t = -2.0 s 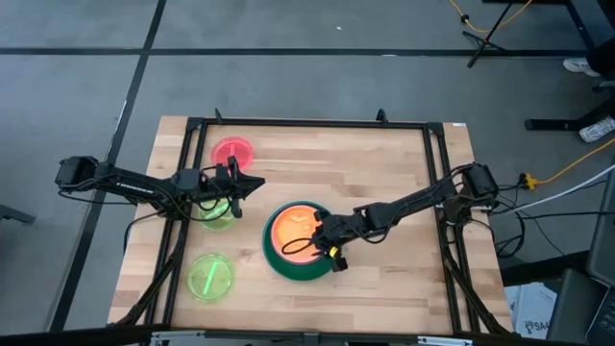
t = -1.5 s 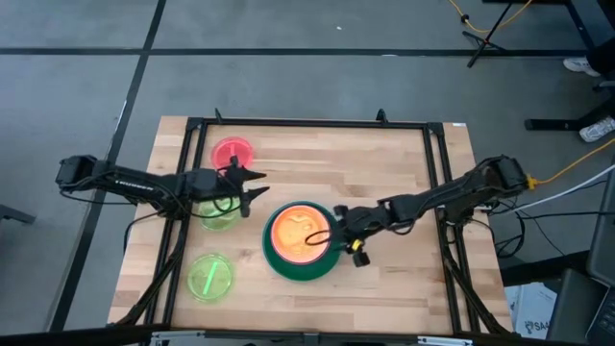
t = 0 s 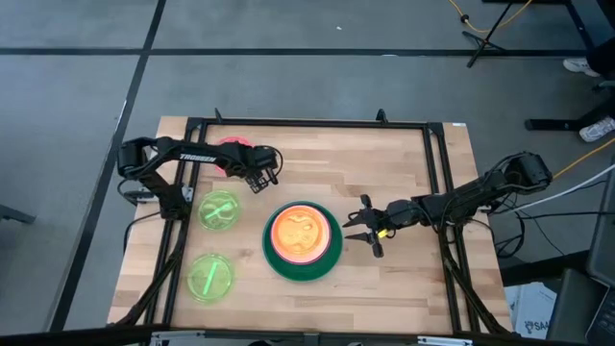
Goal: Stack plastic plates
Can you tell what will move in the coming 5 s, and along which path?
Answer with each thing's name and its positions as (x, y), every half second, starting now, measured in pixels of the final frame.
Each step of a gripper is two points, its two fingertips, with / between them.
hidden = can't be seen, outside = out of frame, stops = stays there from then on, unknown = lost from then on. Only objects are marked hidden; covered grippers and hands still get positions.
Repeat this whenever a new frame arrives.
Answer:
small translucent pink plate: (232, 155) (232, 155) (231, 155) (236, 156) (263, 165) (285, 190) (297, 221) (300, 229) stops
robot's left gripper: (247, 164)/(254, 173) (243, 162)/(249, 169) (243, 166)/(247, 170) (245, 167)/(245, 167) (268, 178)/(268, 178) (295, 220)/(295, 221) (292, 247)/(292, 247) (293, 240)/(292, 243) (277, 251)/(276, 258) (243, 238)/(244, 245) (231, 231)/(232, 237)

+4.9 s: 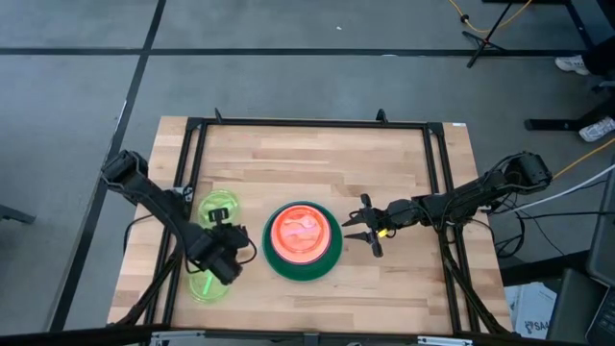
small translucent green plate: (218, 210) (218, 210) (218, 210) (217, 206) (218, 206) (218, 206) (228, 211) (250, 217) (282, 232) (293, 230) (297, 225)
robot's left gripper: (235, 232)/(236, 238) (222, 229)/(223, 235) (220, 225)/(221, 231) (222, 226)/(222, 226) (222, 225)/(222, 225) (222, 225)/(222, 226) (230, 228)/(230, 228) (246, 235)/(246, 235) (278, 253)/(278, 253) (287, 248)/(287, 248) (289, 244)/(289, 244)

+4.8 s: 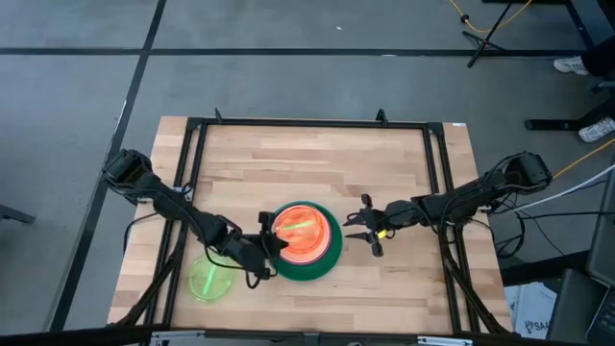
robot's left gripper: (289, 244)/(289, 245) (288, 244)/(288, 244) (287, 240)/(287, 242) (278, 251)/(277, 259) (258, 269)/(258, 276) (238, 278)/(239, 285) (226, 253)/(227, 260) (217, 241)/(218, 248) (212, 248)/(212, 254) stops

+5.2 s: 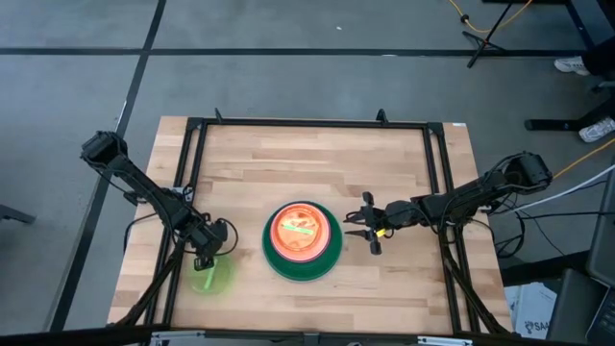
small translucent green plate: (211, 272) (225, 276) (240, 275) (262, 256) (285, 237) (298, 226) stops
robot's left gripper: (212, 252)/(212, 254) (216, 256)/(216, 256) (234, 254)/(234, 254) (261, 230)/(261, 230) (282, 212)/(282, 212) (283, 209)/(284, 211) (278, 202)/(280, 207) (267, 204)/(268, 208) (256, 200)/(256, 200) (250, 197)/(250, 197) (244, 195)/(244, 195)
robot's right gripper: (345, 232)/(344, 222) (345, 232)/(344, 222) (345, 232)/(344, 222) (345, 232)/(344, 222) (345, 232)/(343, 222) (345, 232)/(344, 222) (344, 228)/(344, 218) (345, 219)/(345, 216) (357, 207)/(357, 207) (376, 193)/(376, 193) (381, 189)/(381, 189)

